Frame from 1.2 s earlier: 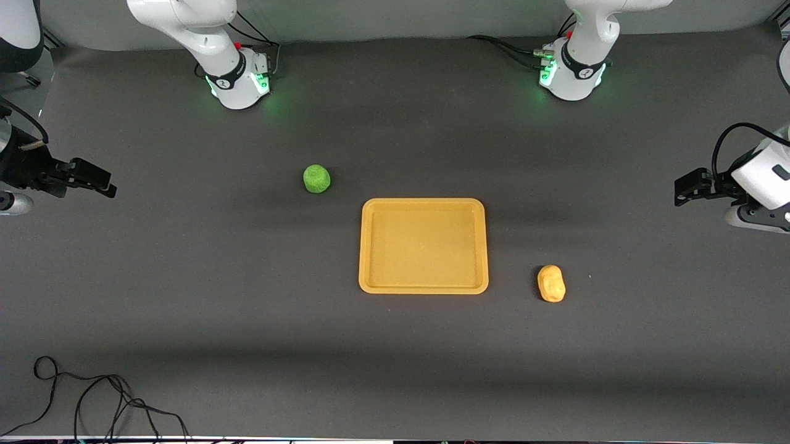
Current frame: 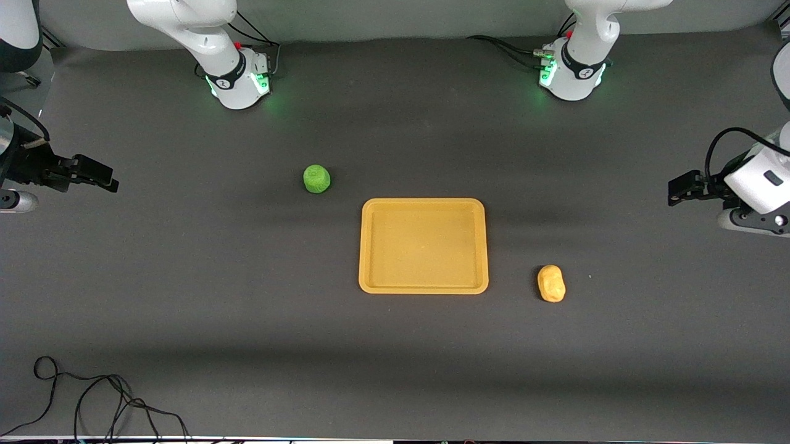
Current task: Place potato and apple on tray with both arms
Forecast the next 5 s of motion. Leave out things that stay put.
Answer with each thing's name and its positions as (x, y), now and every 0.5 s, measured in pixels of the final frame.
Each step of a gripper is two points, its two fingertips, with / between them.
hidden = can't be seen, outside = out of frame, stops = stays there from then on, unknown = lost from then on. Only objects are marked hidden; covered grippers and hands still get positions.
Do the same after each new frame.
yellow potato: (552, 284) (552, 284) (552, 284) (551, 284) (551, 284) hidden hidden hidden (467, 253) stops
robot's left gripper: (671, 202)/(721, 209) (604, 225)/(646, 232) (540, 260)/(576, 266) (531, 278)/(565, 282) (532, 292)/(553, 293) (476, 281)/(497, 279) (454, 258)/(474, 256) (449, 259)/(480, 256) (482, 256)/(518, 252) (587, 245)/(632, 248) (631, 216)/(679, 224)
robot's right gripper: (69, 187)/(115, 188) (69, 187)/(114, 188) (68, 187)/(114, 187) (89, 188)/(133, 187) (196, 169)/(238, 171) (267, 121)/(305, 124) (269, 124)/(305, 125) (290, 158)/(321, 159) (302, 180)/(331, 181) (306, 185)/(328, 186) (298, 174)/(326, 177)

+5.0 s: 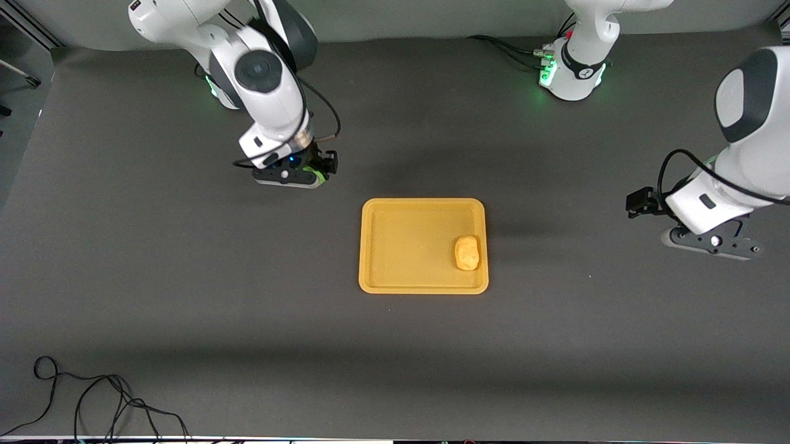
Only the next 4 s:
green apple: (311, 173) (352, 197) (393, 222) (419, 241) (417, 247) stops
robot's left gripper: (631, 216)/(679, 224) (647, 198)/(696, 206) (655, 200)/(704, 208) (658, 202)/(708, 211) (660, 203)/(709, 212) (659, 204)/(708, 213) (660, 205)/(709, 214) (666, 205)/(716, 214) (671, 187)/(722, 196)
robot's right gripper: (298, 174)/(326, 177) (326, 186)/(358, 189) (412, 212)/(441, 217) (409, 246)/(433, 250) (403, 250)/(427, 255) (391, 238)/(426, 245) (338, 190)/(382, 199) (191, 195)/(239, 200) (82, 193)/(128, 196)

